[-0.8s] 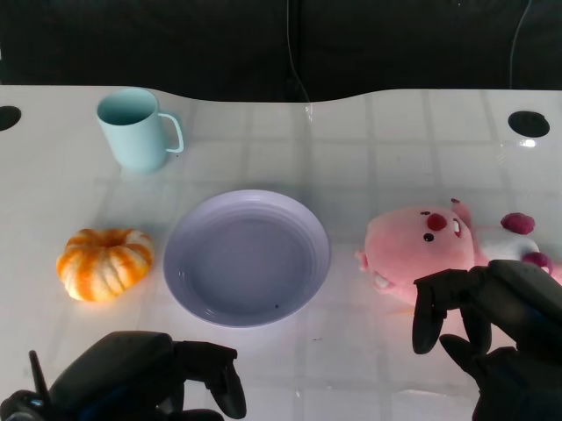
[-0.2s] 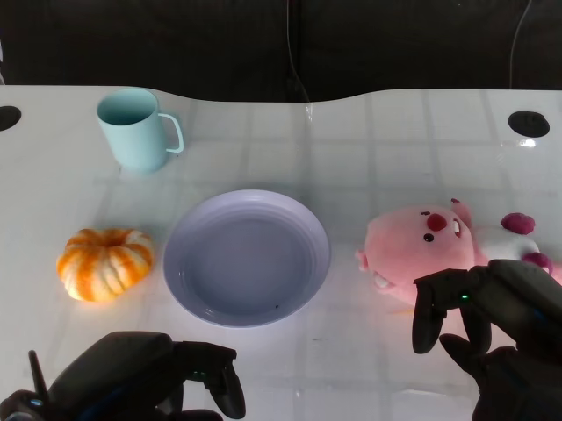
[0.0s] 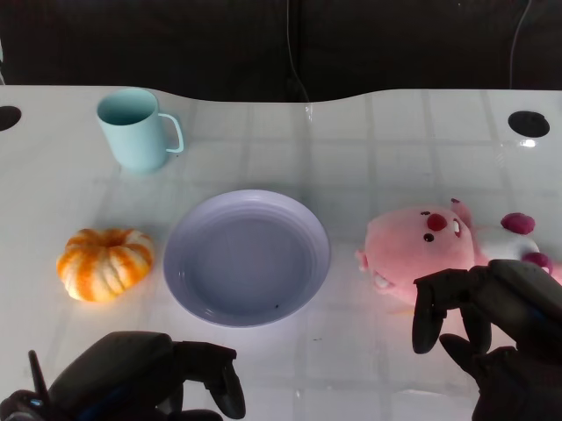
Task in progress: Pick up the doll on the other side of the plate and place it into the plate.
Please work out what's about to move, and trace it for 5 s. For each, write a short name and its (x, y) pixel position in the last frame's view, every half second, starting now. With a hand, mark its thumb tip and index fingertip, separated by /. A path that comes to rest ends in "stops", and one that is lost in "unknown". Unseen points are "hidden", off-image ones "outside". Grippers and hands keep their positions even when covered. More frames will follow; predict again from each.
pink plush doll: (457, 256) (457, 256) (457, 256) (457, 256) (457, 256) (457, 247) (458, 238) (447, 218) (432, 196) (418, 174) (324, 168)
right robot hand: (441, 338)/(421, 351) (434, 321)/(406, 304) (432, 305)/(401, 249) (451, 297)/(431, 181) (482, 302)/(458, 184) (479, 282)/(463, 195) (475, 262)/(468, 205) (463, 237)/(458, 188) (449, 211)/(445, 165) (436, 185)/(432, 142) (353, 177)/(340, 130)

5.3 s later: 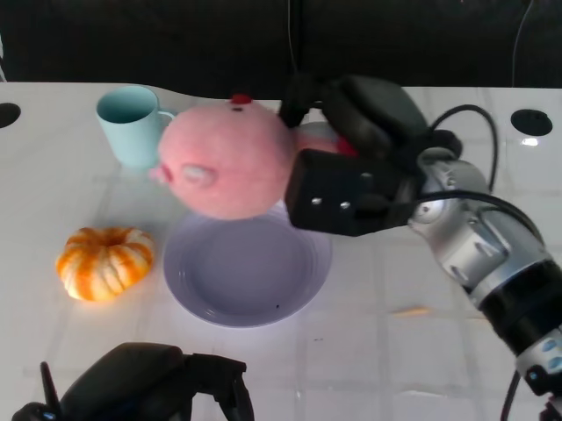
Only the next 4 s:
pink plush doll: (267, 165) (234, 214) (231, 240) (240, 254) stops
left robot hand: (229, 419)/(248, 419) (235, 419)/(254, 419) (238, 419)/(257, 419) (239, 419)/(258, 419) (241, 419)/(260, 419) (241, 419)/(261, 419) (238, 419)/(257, 419) (235, 419)/(254, 419) (232, 419)/(250, 419)
right robot hand: (303, 173)/(285, 123) (266, 216)/(242, 172) (266, 241)/(232, 184) (280, 257)/(234, 174) (326, 266)/(290, 181) (404, 308)/(372, 290) (424, 320)/(397, 313) (443, 333)/(422, 335) (463, 346)/(447, 357)

